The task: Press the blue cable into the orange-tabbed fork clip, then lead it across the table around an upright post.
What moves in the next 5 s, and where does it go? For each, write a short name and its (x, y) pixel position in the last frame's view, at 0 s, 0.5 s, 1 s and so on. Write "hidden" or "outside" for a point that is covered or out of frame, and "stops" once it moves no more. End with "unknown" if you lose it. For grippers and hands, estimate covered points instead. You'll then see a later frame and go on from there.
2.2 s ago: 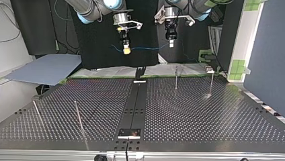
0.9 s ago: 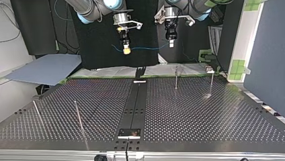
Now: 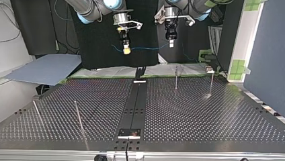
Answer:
blue cable: (158, 48) (158, 48) (158, 48) (158, 48) (158, 48) (159, 46) (159, 43) (159, 45) (158, 51) (158, 53) (159, 56)
robot's left gripper: (172, 47) (172, 46) (172, 46) (172, 46) (172, 46) (172, 46) (174, 40) (174, 42) (176, 48) (178, 51) (182, 53)
robot's right gripper: (127, 51) (127, 51) (127, 51) (127, 51) (127, 51) (128, 51) (130, 45) (127, 48) (126, 54) (128, 57) (129, 59)

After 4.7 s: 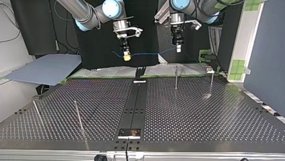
blue cable: (158, 54) (159, 57) (160, 60) (161, 64) (163, 67) (164, 67) (164, 67) (164, 68) (164, 68) (162, 70) (161, 72)
robot's left gripper: (179, 52) (184, 55) (183, 58) (180, 62) (183, 66) (184, 65) (185, 68) (185, 69) (185, 71) (186, 75) (189, 77)
robot's right gripper: (128, 57) (130, 60) (132, 66) (131, 68) (137, 67) (138, 67) (138, 68) (137, 68) (137, 69) (134, 71) (130, 73)

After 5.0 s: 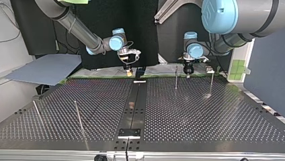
robot's left gripper: (189, 77) (187, 76) (188, 66) (185, 61) (182, 61) (180, 62) (180, 61) (178, 61) (170, 67) (163, 65) (164, 69)

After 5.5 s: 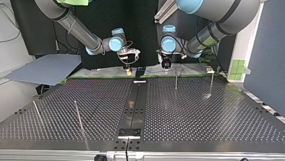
blue cable: (160, 72) (160, 72) (160, 73) (160, 73) (160, 74) (159, 77) (156, 80) (155, 86) (151, 92) (145, 99) (137, 107)
robot's left gripper: (166, 72) (167, 74) (168, 74) (168, 74) (167, 74) (163, 78) (160, 82) (159, 91) (160, 95) (158, 101) (148, 109)
robot's right gripper: (130, 72) (129, 72) (129, 72) (129, 72) (128, 75) (127, 77) (125, 83) (121, 91) (114, 100) (100, 108) (86, 111)

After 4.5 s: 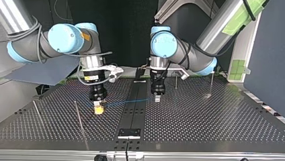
blue cable: (145, 99) (137, 107) (128, 110) (119, 110) (109, 110) (107, 108) (109, 103) (111, 100) stops
robot's left gripper: (158, 101) (148, 109) (138, 114) (125, 118) (111, 115) (104, 113) (105, 108) (106, 106) (107, 105) (108, 105) (111, 105)
robot's right gripper: (100, 108) (86, 111) (71, 113) (48, 115) (34, 115) (33, 114) (40, 112) (53, 105) (61, 98) (68, 95) (71, 93)

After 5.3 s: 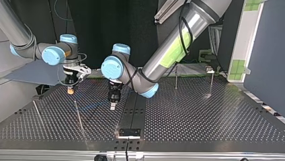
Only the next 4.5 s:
blue cable: (111, 100) (110, 99) (110, 98) (108, 95) (105, 93) (104, 94) (103, 93) stops
robot's left gripper: (113, 106) (115, 106) (119, 106) (120, 106) (120, 105) (126, 103) (125, 96) (119, 87) (111, 85) (111, 92)
robot's right gripper: (72, 90) (76, 83) (76, 81) (78, 76) (80, 72) (78, 71) (80, 69) stops

